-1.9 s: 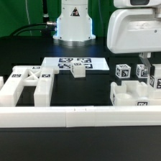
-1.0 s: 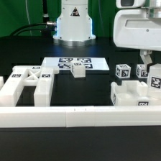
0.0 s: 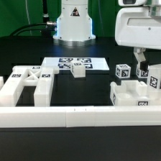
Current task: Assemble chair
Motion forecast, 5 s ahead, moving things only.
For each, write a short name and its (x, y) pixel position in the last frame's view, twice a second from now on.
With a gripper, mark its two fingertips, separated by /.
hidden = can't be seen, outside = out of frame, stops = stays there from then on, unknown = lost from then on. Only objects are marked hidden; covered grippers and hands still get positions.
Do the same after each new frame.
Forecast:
gripper: (147, 70)/outside (145, 72)/outside (143, 74)/outside (149, 74)/outside (152, 74)/outside (153, 72)/outside (155, 71)/outside (148, 70)/outside (145, 71)/outside (144, 72)/outside (144, 73)/outside

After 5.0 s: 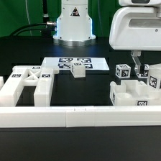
white chair seat: (138, 95) (137, 95) (133, 94) (127, 95) stops
white chair leg: (156, 81) (157, 81) (153, 81) (146, 82) (145, 82) stops
gripper: (144, 73)/outside (154, 73)/outside (147, 73)/outside (137, 71)/(156, 74) (118, 40)/(152, 41) (112, 39)/(146, 41) (84, 39)/(114, 41) (63, 44)/(92, 45) (66, 48)/(91, 50) (73, 53)/(98, 53) (72, 53)/(97, 53)

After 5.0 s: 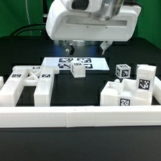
white chair leg: (78, 69) (78, 69) (78, 69) (78, 69) (78, 69) (78, 69) (78, 68) (78, 62) (78, 57) (77, 58) (82, 54)
gripper: (72, 53)/(97, 53) (72, 56)/(97, 57) (70, 56)/(95, 57) (72, 61)/(97, 62) (73, 61)/(97, 61) (68, 66)/(91, 66) (69, 68)/(92, 69) (75, 69)/(85, 70) (73, 60)/(84, 60) (71, 57)/(83, 57) (76, 52)/(89, 53)

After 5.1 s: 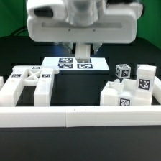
white chair leg: (83, 52) (89, 57) (102, 60) (106, 64) (113, 65) (116, 67) (114, 71) (113, 75) stops
gripper: (77, 51)/(90, 52) (79, 55)/(93, 55) (95, 54)/(110, 54) (104, 54)/(119, 54) (103, 56)/(118, 56) (109, 58)/(124, 58) (106, 62)/(121, 62) (106, 67)/(120, 67) (100, 68)/(128, 69) (94, 60)/(128, 61) (96, 60)/(131, 60)

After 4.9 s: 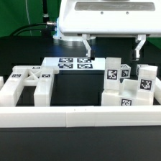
white chair seat: (128, 95) (128, 95) (128, 95) (128, 95) (130, 95) (132, 95) (133, 95) stops
white chair leg: (147, 83) (147, 83) (147, 83) (147, 82) (149, 81) (151, 81) (152, 80) (152, 79) stops
white chair leg: (112, 76) (112, 76) (112, 76) (112, 76) (114, 76) (117, 77) (119, 78) (122, 79) stops
gripper: (95, 59)/(130, 60) (93, 63)/(127, 63) (94, 64)/(127, 64) (105, 68)/(120, 68) (105, 67)/(120, 69) (107, 67)/(119, 70) (109, 68)/(117, 72) (111, 69)/(115, 73) (107, 67)/(126, 74) (102, 68)/(134, 71) (105, 69)/(139, 69)

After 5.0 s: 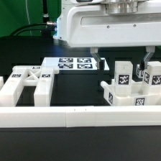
white chair seat: (133, 95) (133, 95) (133, 95) (136, 95) stops
white chair leg: (153, 78) (153, 78) (152, 79) (155, 80) (157, 80) stops
gripper: (105, 69)/(139, 69) (110, 70)/(133, 69) (114, 70)/(128, 70) (117, 69)/(129, 71) (121, 69)/(128, 72) (121, 68)/(127, 73) (115, 66)/(136, 74) (112, 67)/(143, 71) (111, 70)/(146, 70) (114, 72)/(137, 71) (118, 71)/(133, 71)

